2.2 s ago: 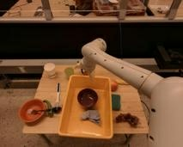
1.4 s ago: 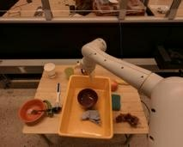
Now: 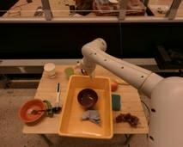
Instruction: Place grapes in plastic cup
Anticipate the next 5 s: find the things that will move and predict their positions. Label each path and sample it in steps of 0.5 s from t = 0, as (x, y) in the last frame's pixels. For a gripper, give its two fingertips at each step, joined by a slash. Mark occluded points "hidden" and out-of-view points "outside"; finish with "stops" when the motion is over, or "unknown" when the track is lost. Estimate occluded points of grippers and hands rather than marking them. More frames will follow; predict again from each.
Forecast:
robot's right gripper: (91, 78)/(76, 68) (101, 79)/(86, 69) (123, 89)/(107, 78) (143, 111)/(129, 93) (147, 118)/(134, 98) (136, 118)/(128, 98) (134, 115)/(129, 96) (136, 113)/(132, 94) (137, 115)/(134, 98) (136, 116)/(132, 98) (135, 119)/(130, 101)

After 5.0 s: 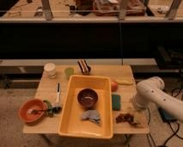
bunch of dark red grapes: (128, 120) (128, 120) (127, 119) (125, 117) (122, 114) (123, 113) (124, 108) (121, 96) (100, 84) (80, 75) (69, 70)
robot's right gripper: (135, 119)/(130, 101) (136, 123)/(131, 105) (134, 123)/(128, 106) (131, 121)/(127, 110) (129, 115)/(128, 114) (131, 115)/(130, 113) (133, 107)/(133, 106) (125, 91)/(124, 90) (102, 79)/(102, 78) (83, 70)/(82, 69) (67, 62)/(67, 61)

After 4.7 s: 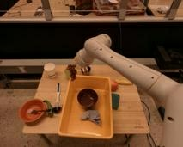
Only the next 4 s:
bunch of dark red grapes: (72, 72) (68, 69) (65, 66) (66, 61) (67, 61) (67, 61) (68, 63) (69, 65) (69, 67)
robot's right gripper: (74, 65)/(74, 64) (68, 61)/(67, 60) (68, 61)/(68, 59) (69, 55)/(68, 54) (69, 55)/(68, 54) (70, 55)/(69, 54) (70, 57)/(70, 56) (70, 59)/(70, 58) (71, 64)/(69, 56)

